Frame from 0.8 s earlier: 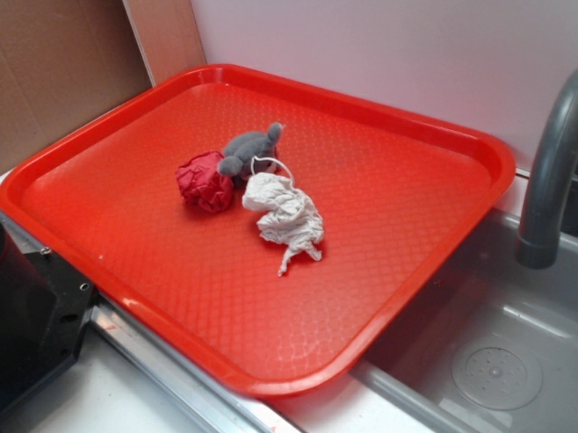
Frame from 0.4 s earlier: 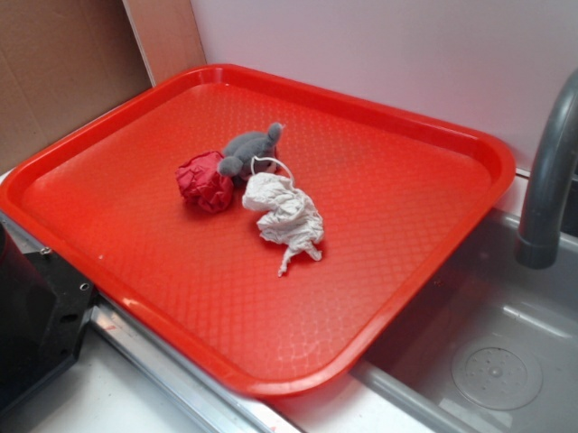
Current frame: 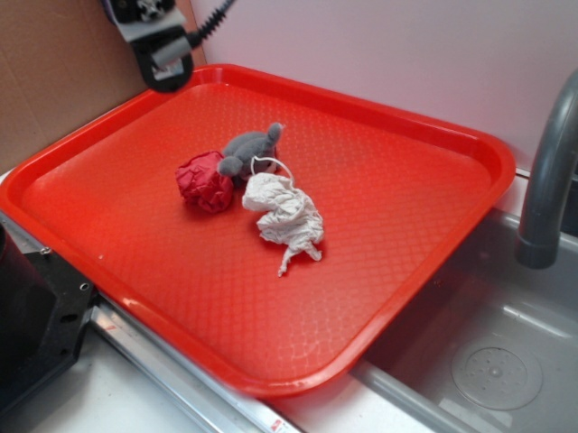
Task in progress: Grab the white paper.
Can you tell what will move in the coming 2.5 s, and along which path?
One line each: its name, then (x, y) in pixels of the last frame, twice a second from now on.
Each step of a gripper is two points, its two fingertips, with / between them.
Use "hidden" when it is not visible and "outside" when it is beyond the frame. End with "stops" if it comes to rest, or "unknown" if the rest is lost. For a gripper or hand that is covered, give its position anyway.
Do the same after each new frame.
crumpled white paper: (284, 216) (284, 216) (284, 216) (284, 216) (289, 216) (259, 161)
robot's right gripper: (132, 12)/(172, 53) (136, 15)/(175, 58) (280, 94)/(273, 150) (319, 166)/(291, 219) (312, 207)/(288, 248) (297, 152)/(294, 174)

